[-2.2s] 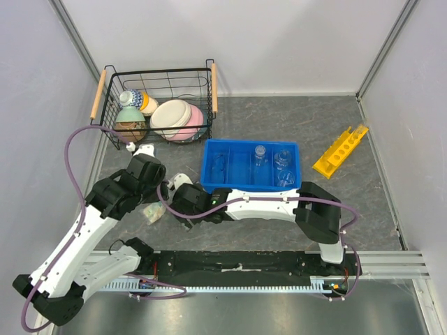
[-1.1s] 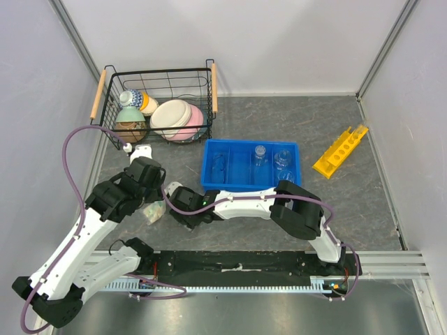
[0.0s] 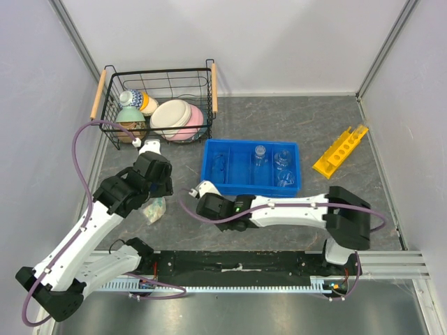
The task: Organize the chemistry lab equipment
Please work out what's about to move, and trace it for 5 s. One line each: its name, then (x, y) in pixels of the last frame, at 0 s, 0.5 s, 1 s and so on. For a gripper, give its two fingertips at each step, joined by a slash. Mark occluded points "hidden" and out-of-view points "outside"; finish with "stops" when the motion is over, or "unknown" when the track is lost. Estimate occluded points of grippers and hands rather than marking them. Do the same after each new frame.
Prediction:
robot's left gripper: (155, 186)/(170, 185) (163, 185)/(177, 185) (180, 187)/(193, 188) (185, 191)/(197, 192) stops
robot's right gripper: (222, 218)/(222, 218) (241, 173)/(241, 173) (242, 147)/(242, 147) (239, 156)/(239, 156) (241, 161)/(241, 161) (235, 158)/(245, 157) (263, 173)/(276, 172) (280, 205)/(293, 206) (271, 209)/(282, 211) (273, 214)/(280, 215) (277, 214)/(277, 214)

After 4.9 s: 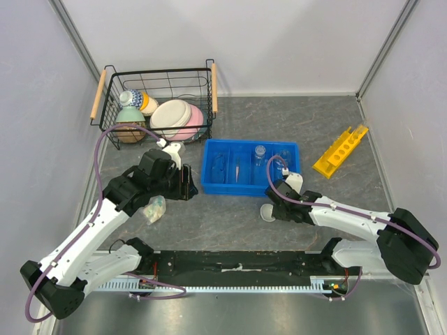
small white dish: (269, 213) (265, 211) (258, 204) (237, 171) (240, 158) stops
robot's left gripper: (185, 190)/(197, 191) (184, 190)/(197, 191) (184, 189)/(196, 191) (183, 189)/(196, 191) (183, 190)/(195, 192) (180, 190)/(198, 193) (175, 195)/(197, 196) (171, 196)/(194, 190) (161, 206)/(179, 192) (156, 218)/(171, 201) (160, 213)/(166, 205)
robot's right gripper: (276, 214)/(276, 214) (275, 212)/(275, 212) (269, 204)/(269, 204) (248, 169)/(248, 169) (251, 157)/(251, 157) (248, 158)/(248, 158) (248, 155)/(248, 155) (242, 138)/(257, 140) (254, 139)/(272, 140) (261, 154)/(279, 154) (264, 161)/(282, 161)

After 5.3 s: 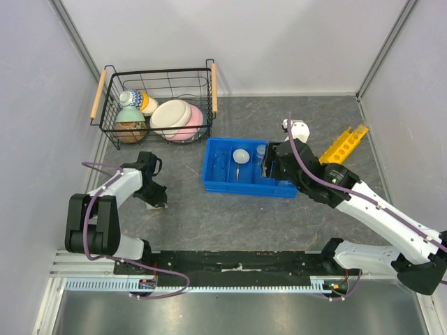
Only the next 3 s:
small clear plastic bag: (156, 203) (166, 178) (213, 161) (249, 159) (259, 168) (261, 177) (261, 177)
robot's left gripper: (165, 206)/(165, 206) (173, 181)/(173, 181) (218, 172)/(218, 172) (249, 168)/(249, 168) (263, 180)/(264, 181) (259, 179)/(266, 182) (253, 162)/(265, 166)
robot's right gripper: (262, 163)/(280, 163) (262, 168)/(280, 167) (273, 170)/(291, 171) (283, 175)/(301, 177) (288, 182)/(305, 184) (288, 182)/(306, 184) (286, 179)/(305, 181)

